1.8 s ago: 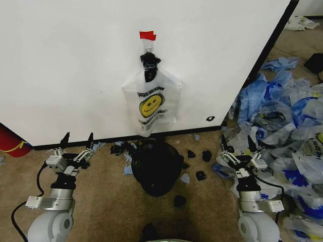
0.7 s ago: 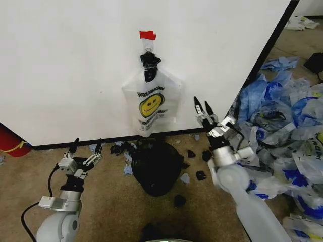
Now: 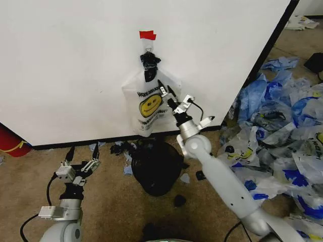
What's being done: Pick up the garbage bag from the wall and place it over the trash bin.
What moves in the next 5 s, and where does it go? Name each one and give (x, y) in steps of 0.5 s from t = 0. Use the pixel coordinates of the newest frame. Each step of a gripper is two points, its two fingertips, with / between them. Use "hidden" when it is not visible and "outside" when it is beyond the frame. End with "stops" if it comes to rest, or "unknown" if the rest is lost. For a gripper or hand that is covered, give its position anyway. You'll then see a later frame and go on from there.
translucent smiley bag with blue handles: (152, 97) (152, 97) (151, 96) (150, 96) (148, 96) (147, 97) (148, 97) (150, 97) (151, 98) (153, 101) (156, 104)
robot's left gripper: (74, 146)/(96, 145) (71, 149)/(93, 147) (68, 150)/(91, 147) (70, 150)/(92, 147) (70, 149)/(93, 146) (71, 148)/(93, 146) (72, 148)/(94, 145) (73, 147)/(95, 145) (75, 146)/(96, 144) stops
robot's right gripper: (168, 84)/(161, 80) (156, 82)/(149, 77) (152, 76)/(145, 71) (151, 75)/(144, 70) (147, 72)/(143, 70) (145, 75)/(143, 73) (147, 76)/(145, 75) (149, 78)/(149, 78) (155, 86)/(155, 86) (160, 98)/(160, 98) (161, 115)/(161, 115)

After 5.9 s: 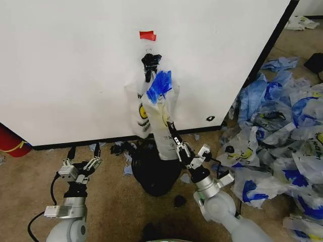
translucent smiley bag with blue handles: (161, 111) (167, 109) (170, 112) (171, 115) (172, 116) (173, 117) (173, 117) (169, 113) (164, 108) (159, 105) (156, 105)
robot's left gripper: (75, 144)/(97, 142) (75, 143)/(97, 142) (75, 143)/(96, 142) (74, 143)/(96, 142) (74, 143)/(96, 142) (73, 145)/(95, 144) (73, 146)/(95, 145) (76, 147)/(97, 146) (80, 142)/(101, 142) (117, 129)/(133, 128) (138, 129)/(153, 130)
robot's right gripper: (174, 130)/(174, 130) (180, 142)/(180, 142) (183, 150)/(183, 150) (190, 159)/(190, 159) (192, 168)/(192, 168) (194, 176)/(194, 176) (195, 180)/(195, 180) (186, 150)/(186, 150) (178, 135)/(178, 135) (172, 135)/(172, 135) (155, 147)/(155, 147)

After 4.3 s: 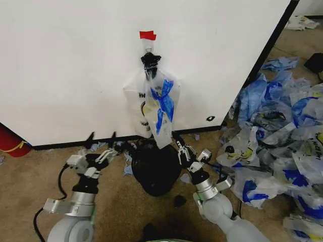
translucent smiley bag with blue handles: (160, 105) (157, 104) (153, 105) (153, 106) (154, 107) (155, 107) (157, 107) (155, 107) (152, 108) (150, 109) (147, 108)
robot's left gripper: (96, 132)/(116, 132) (135, 127)/(150, 128) (141, 126)/(156, 127) (137, 114)/(152, 116) (143, 114)/(157, 116) (147, 114)/(161, 117) (152, 115)/(159, 116) (154, 117)/(154, 117) (147, 114)/(147, 114) (134, 113)/(134, 113) (131, 111)/(131, 111)
robot's right gripper: (176, 134)/(176, 134) (161, 141)/(161, 141) (153, 153)/(152, 153) (155, 153)/(155, 153) (155, 154)/(155, 154) (157, 153)/(157, 153) (158, 152)/(158, 152) (158, 153)/(158, 153) (159, 153)/(159, 153) (164, 154)/(164, 154) (167, 155)/(167, 155)

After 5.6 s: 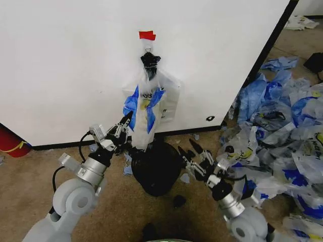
translucent smiley bag with blue handles: (144, 108) (145, 108) (144, 107) (144, 107) (143, 107) (142, 107) (144, 107) (151, 106) (154, 110) (157, 114) (157, 123)
robot's left gripper: (132, 112)/(132, 112) (134, 112)/(135, 112) (130, 111)/(131, 111) (130, 112)/(130, 112) (129, 112)/(129, 112) (130, 113)/(130, 113) (130, 113)/(130, 113) (125, 110)/(125, 110) (121, 111)/(121, 111) (122, 118)/(122, 118) (118, 123)/(118, 123)
robot's right gripper: (191, 141)/(182, 148) (179, 116)/(164, 125) (157, 114)/(143, 122) (152, 111)/(138, 119) (152, 113)/(140, 119) (153, 117)/(150, 118) (155, 116)/(155, 116) (178, 105)/(178, 105) (193, 109)/(193, 109) (198, 123)/(198, 123) (199, 128)/(199, 128)

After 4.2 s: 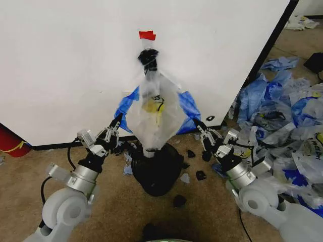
translucent smiley bag with blue handles: (156, 113) (157, 117) (157, 128) (159, 136) (163, 138) (165, 139) (160, 141) (156, 143) (156, 147) (156, 149) (156, 151)
robot's left gripper: (121, 113)/(121, 113) (121, 119)/(121, 119) (119, 126)/(119, 126) (115, 124)/(115, 124) (124, 128)/(124, 128) (131, 127)/(131, 127) (126, 126)/(126, 126) (121, 128)/(121, 128) (126, 135)/(126, 135) (126, 140)/(126, 140) (123, 136)/(123, 136)
robot's right gripper: (195, 116)/(195, 116) (199, 124)/(199, 124) (200, 132)/(199, 132) (199, 127)/(199, 127) (201, 129)/(201, 129) (201, 128)/(201, 128) (192, 129)/(192, 129) (184, 132)/(184, 132) (185, 139)/(185, 139) (180, 146)/(180, 146) (173, 154)/(173, 154)

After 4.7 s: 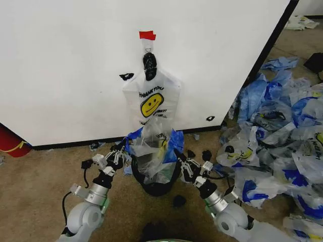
translucent smiley bag with blue handles: (155, 149) (157, 152) (158, 155) (160, 157) (161, 158) (161, 158) (159, 161) (159, 166) (159, 171) (159, 176) (159, 176)
robot's left gripper: (125, 139)/(125, 139) (124, 139)/(124, 139) (128, 147)/(128, 147) (131, 149)/(131, 149) (122, 153)/(122, 153) (121, 157)/(121, 157) (118, 161)/(118, 161) (116, 167)/(116, 167) (120, 174)/(120, 174) (120, 181)/(120, 181) (119, 181)/(119, 181)
robot's right gripper: (176, 150)/(176, 150) (174, 158)/(174, 158) (181, 166)/(181, 166) (184, 168)/(183, 168) (197, 166)/(197, 166) (201, 170)/(201, 170) (199, 174)/(199, 174) (200, 178)/(200, 178) (199, 184)/(199, 184) (198, 187)/(198, 187) (200, 182)/(200, 182)

